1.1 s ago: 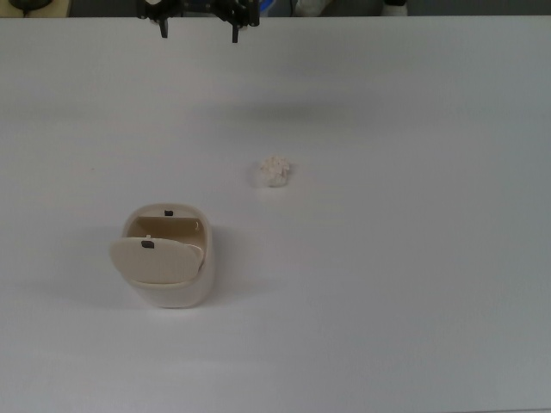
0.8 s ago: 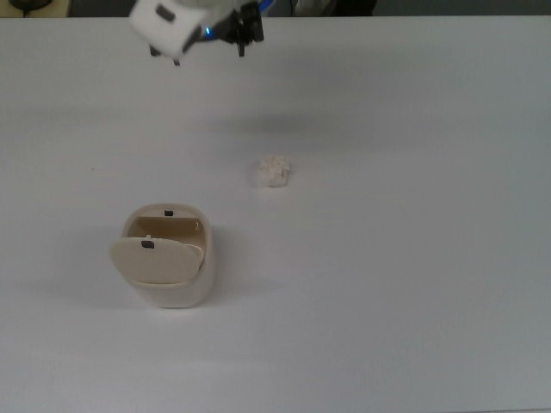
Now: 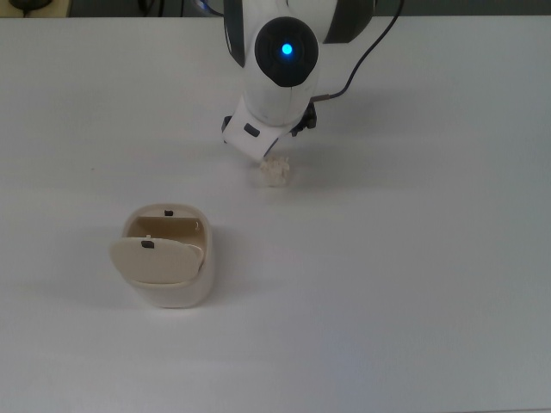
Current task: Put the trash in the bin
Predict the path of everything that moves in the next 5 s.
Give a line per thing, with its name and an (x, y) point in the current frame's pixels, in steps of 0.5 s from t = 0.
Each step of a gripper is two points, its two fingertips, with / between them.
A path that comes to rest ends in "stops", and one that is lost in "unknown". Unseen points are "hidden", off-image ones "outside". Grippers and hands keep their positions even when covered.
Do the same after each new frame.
crumpled white paper ball: (275, 170) (275, 170) (275, 170) (257, 171) (211, 174) (176, 197) (160, 209) (184, 252) stops
gripper: (244, 140)/(292, 132) (249, 161)/(295, 155) (260, 168)/(286, 165) (255, 165)/(268, 165) (207, 155)/(223, 158) (165, 186)/(184, 192) (147, 183)/(175, 193) (133, 170)/(194, 192) (167, 131)/(225, 151) (167, 93)/(228, 105) (149, 52)/(214, 55)

